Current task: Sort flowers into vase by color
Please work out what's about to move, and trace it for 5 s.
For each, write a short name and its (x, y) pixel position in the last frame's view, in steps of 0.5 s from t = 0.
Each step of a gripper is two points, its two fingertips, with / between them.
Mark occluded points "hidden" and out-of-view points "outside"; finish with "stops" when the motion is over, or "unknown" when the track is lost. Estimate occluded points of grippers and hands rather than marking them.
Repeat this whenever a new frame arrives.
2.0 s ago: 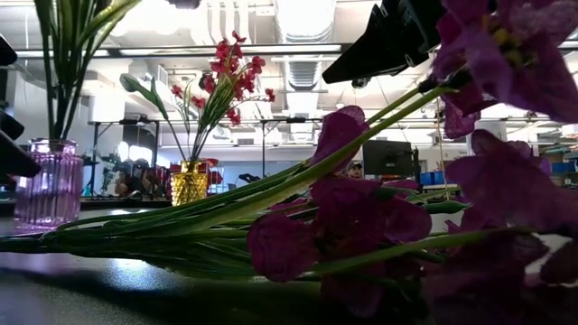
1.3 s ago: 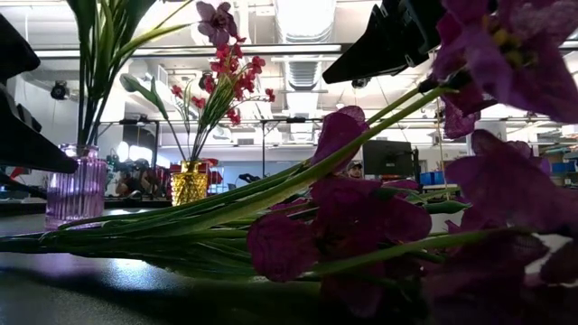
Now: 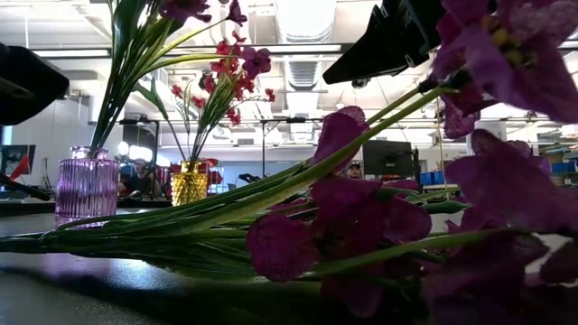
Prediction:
left gripper: outside outside outside (6, 243)/(51, 239) (12, 259)/(45, 253) (20, 260)/(36, 256) outside outside outside outside outside
right gripper: (322, 76)/(327, 82) (322, 74)/(326, 81) (321, 73)/(326, 79) (321, 72)/(325, 79) (321, 72)/(325, 79) (321, 72)/(325, 79) (321, 72)/(325, 79) (321, 72)/(325, 79) (321, 72)/(325, 79) (311, 47)/(315, 53) outside

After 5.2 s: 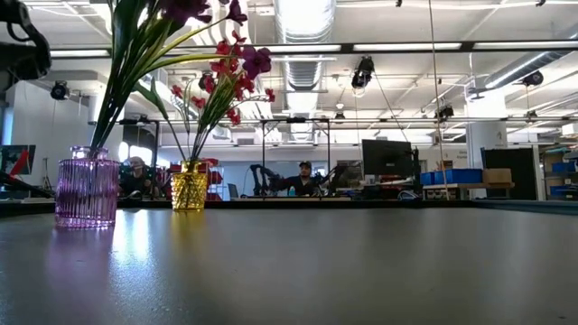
left gripper: outside outside outside outside outside outside outside outside outside (92, 14)/(105, 20) (92, 37)/(106, 49)

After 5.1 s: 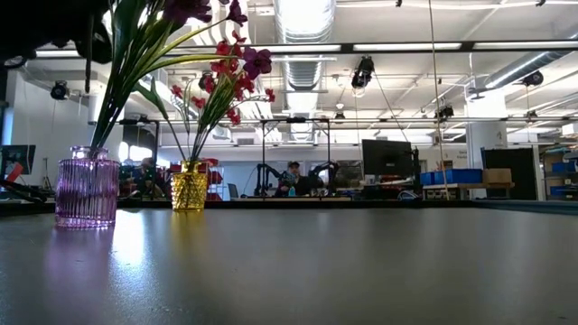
purple flower bunch: (93, 11) (101, 13) (109, 16) (120, 21) (125, 23) (128, 26) (125, 28) (130, 30) (135, 31) (135, 34) (131, 37)
left gripper: (92, 42)/(107, 54) (100, 43)/(112, 53) (109, 45)/(118, 53) (117, 58)/(125, 64) (122, 66)/(129, 71) (124, 71)/(131, 77) (120, 75)/(127, 80) (124, 78)/(131, 83) (129, 81)/(136, 85) (128, 83)/(135, 88) (123, 88)/(131, 93)

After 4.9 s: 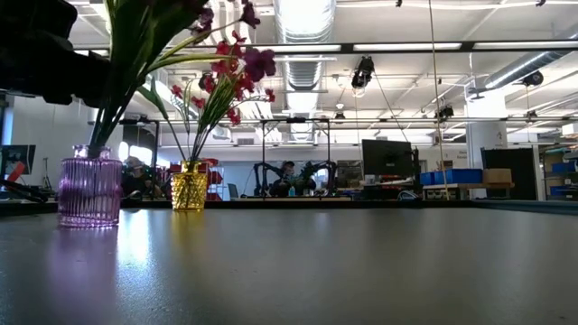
purple ribbed glass vase: (90, 187) (103, 188) (97, 188) (86, 189) stops
purple flower bunch: (153, 58) (144, 56) (143, 58) (129, 56) (124, 56) (127, 57) (130, 57) stops
purple flower bunch: (134, 36) (122, 42) (114, 43) (103, 43) (98, 45) (102, 46) (106, 48) (110, 49) stops
left gripper: (125, 88)/(132, 92) (117, 92)/(126, 96) (111, 92)/(121, 97) (100, 94)/(118, 99) (87, 94)/(123, 101) (82, 86)/(118, 97) (78, 77)/(114, 92) (72, 69)/(108, 87) (63, 61)/(99, 78) (47, 39)/(80, 56) (43, 16)/(72, 32)

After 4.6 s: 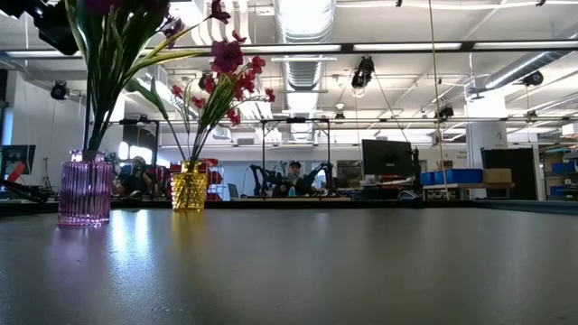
left gripper: (43, 34)/(76, 51) (46, 16)/(75, 31) (56, 14)/(86, 30) (60, 27)/(93, 42) (72, 44)/(100, 55) (84, 61)/(107, 68) (90, 56)/(108, 61) (101, 54)/(113, 58) (127, 64)/(132, 67) (148, 70)/(150, 73) (151, 74)/(151, 78)
right gripper: outside outside (310, 23)/(312, 30) (310, 21)/(312, 29) (314, 27)/(317, 34) (325, 33)/(328, 40) (331, 36)/(334, 43) (337, 48)/(340, 54) (350, 66)/(352, 72) (381, 77)/(383, 83) (426, 90)/(427, 96)

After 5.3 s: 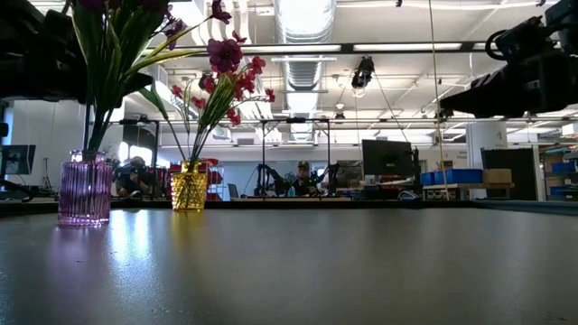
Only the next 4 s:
left gripper: (152, 78)/(152, 81) (154, 91)/(154, 95) (157, 104)/(157, 107) stops
right gripper: (440, 101)/(441, 107) (443, 94)/(443, 99) (445, 82)/(447, 88) stops

